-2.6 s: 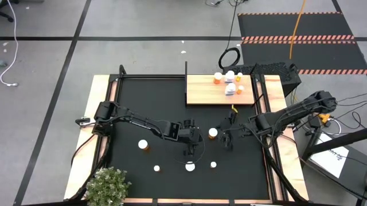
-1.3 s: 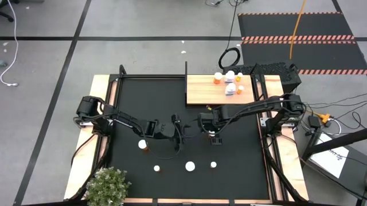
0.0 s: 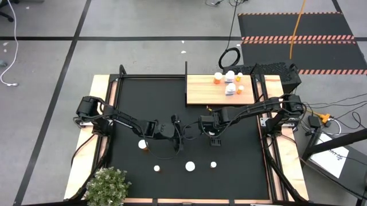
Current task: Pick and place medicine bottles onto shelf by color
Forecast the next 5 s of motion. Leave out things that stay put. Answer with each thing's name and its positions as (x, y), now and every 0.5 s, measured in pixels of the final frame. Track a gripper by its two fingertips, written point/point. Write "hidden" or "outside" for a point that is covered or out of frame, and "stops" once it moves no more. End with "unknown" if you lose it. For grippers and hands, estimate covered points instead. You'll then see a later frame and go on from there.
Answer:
large orange bottle with white cap: (213, 134) (212, 123) (212, 112) (212, 101) (218, 85) (218, 81) (218, 84) (218, 86) stops
left gripper: (192, 127)/(192, 138) (192, 127)/(192, 138) (192, 127)/(192, 138) (192, 128)/(192, 138) (192, 128)/(193, 138) (192, 128)/(193, 138) (192, 128)/(193, 138) (192, 128)/(193, 138) (192, 128)/(193, 138) (194, 131)/(194, 142) (196, 134)/(195, 145)
right gripper: (210, 130)/(211, 138) (210, 119)/(211, 127) (210, 107)/(211, 116) (210, 96)/(211, 105) (219, 81)/(216, 90) (218, 77)/(216, 86) (218, 79)/(216, 89) (218, 81)/(216, 91) (218, 84)/(216, 94) (218, 95)/(215, 105) (217, 106)/(215, 117)

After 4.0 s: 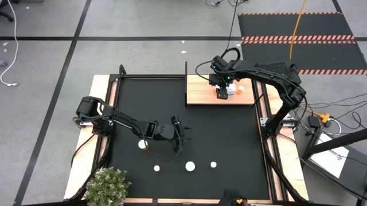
left gripper: (192, 128)/(193, 138) (194, 131)/(194, 142) (196, 134)/(195, 145) (197, 137)/(197, 149) (198, 141)/(197, 153) (199, 146)/(198, 158) (203, 156)/(201, 168) (213, 161)/(209, 173) (217, 161)/(214, 172) stops
right gripper: (218, 84)/(216, 94) (218, 95)/(215, 105) (217, 106)/(215, 117) (217, 118)/(214, 128) (216, 121)/(215, 132) (221, 127)/(221, 137) (224, 125)/(224, 136) (227, 125)/(227, 135) stops

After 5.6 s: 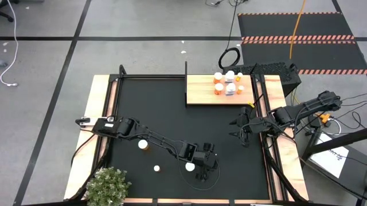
small orange bottle with white cap: hidden hidden hidden (205, 150) (206, 145) (209, 138) (208, 135) (207, 133) stops
left gripper: (215, 163)/(213, 169) (214, 162)/(212, 168) (213, 161)/(210, 167) (207, 148)/(204, 154) (207, 143)/(206, 149) (210, 134)/(209, 141) (209, 132)/(207, 138) (207, 129)/(206, 135) (206, 127)/(204, 133) stops
right gripper: (229, 124)/(229, 134) (229, 123)/(229, 133) (228, 122)/(228, 132) (218, 123)/(219, 135) (210, 130)/(213, 146) (206, 132)/(209, 146) (206, 131)/(208, 142) (206, 129)/(207, 138) stops

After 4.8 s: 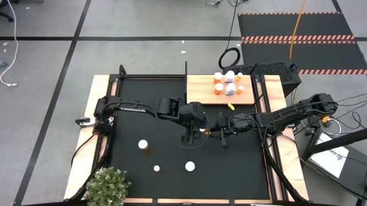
small orange bottle with white cap: (205, 131) (206, 133) (206, 133) (206, 133) (206, 133) (206, 133) (202, 129) (201, 101) (201, 81) (205, 93) (205, 98)
left gripper: (205, 128)/(202, 134) (205, 130)/(203, 136) (205, 130)/(203, 136) (205, 130)/(203, 136) (205, 130)/(203, 136) (205, 130)/(203, 136) (202, 126)/(200, 132) (201, 98)/(199, 104) (201, 78)/(199, 84) (205, 90)/(202, 96) (205, 95)/(202, 101)
right gripper: (206, 129)/(206, 136) (206, 130)/(207, 137) (206, 130)/(207, 137) (206, 130)/(207, 137) (206, 130)/(207, 137) (206, 129)/(207, 138) (216, 118)/(216, 132) (221, 114)/(219, 126) (223, 106)/(220, 118) (214, 92)/(210, 104) (208, 96)/(206, 105)

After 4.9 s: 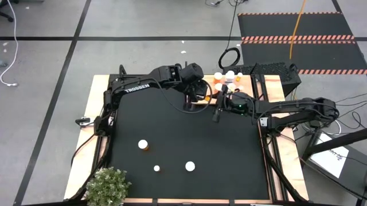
small orange bottle with white cap: (205, 98) (205, 101) (205, 102) (206, 104) (209, 106) (212, 109) (214, 110) (214, 108) (211, 107) stops
left gripper: (205, 94)/(202, 101) (205, 97)/(202, 104) (205, 99)/(202, 105) (205, 101)/(203, 107) (206, 102)/(204, 109) (207, 103)/(204, 113) (207, 100)/(202, 116) (208, 98)/(202, 113) (211, 102)/(205, 115) (211, 104)/(207, 114) (212, 105)/(208, 113)
right gripper: (209, 95)/(206, 105) (207, 98)/(205, 105) (207, 98)/(206, 106) (207, 101)/(206, 108) (209, 104)/(209, 111) (213, 106)/(212, 114) (215, 107)/(214, 115) (215, 107)/(213, 114) (210, 105)/(208, 112) stops

